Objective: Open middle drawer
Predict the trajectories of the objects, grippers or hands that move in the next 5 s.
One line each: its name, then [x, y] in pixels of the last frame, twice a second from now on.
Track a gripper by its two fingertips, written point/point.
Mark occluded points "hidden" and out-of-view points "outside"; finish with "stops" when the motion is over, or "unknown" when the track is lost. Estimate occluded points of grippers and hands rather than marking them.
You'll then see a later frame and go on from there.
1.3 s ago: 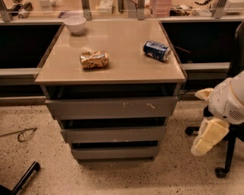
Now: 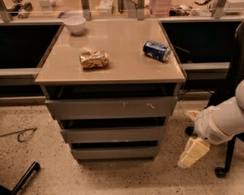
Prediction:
robot gripper: [186, 113]/[181, 166] [179, 115]/[173, 165] [172, 117]/[166, 165] [152, 119]/[149, 165] [146, 120]/[143, 164] [144, 121]/[140, 163] [142, 123]/[137, 162] [143, 121]/[136, 159] [140, 120]/[133, 156] [136, 121]/[131, 155] [134, 121]/[129, 155]

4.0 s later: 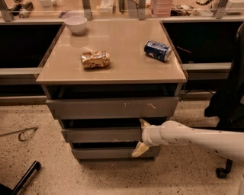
gray drawer: [113, 133] [113, 133] [113, 133] [113, 133] [113, 134] [113, 135] [113, 136] [113, 137] [113, 140] [113, 142] [113, 144]
robot gripper: [140, 120]/[133, 156] [136, 121]/[131, 155] [134, 121]/[129, 155] [133, 122]/[129, 156] [133, 124]/[130, 159] [132, 127]/[129, 162] [132, 129]/[129, 165] [132, 131]/[129, 167] [133, 137]/[129, 173] [134, 142]/[129, 179] [136, 145]/[129, 185]

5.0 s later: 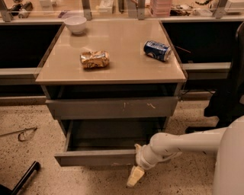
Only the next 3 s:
gray drawer: [113, 144] [113, 146] [112, 149] [112, 152] [112, 154] [112, 155] [112, 157]
robot gripper: [136, 145]/[129, 185] [138, 151]/[131, 190] [140, 156]/[132, 193] [141, 161]/[133, 193] [141, 166]/[133, 193] [142, 167]/[134, 193] [142, 171]/[134, 193]

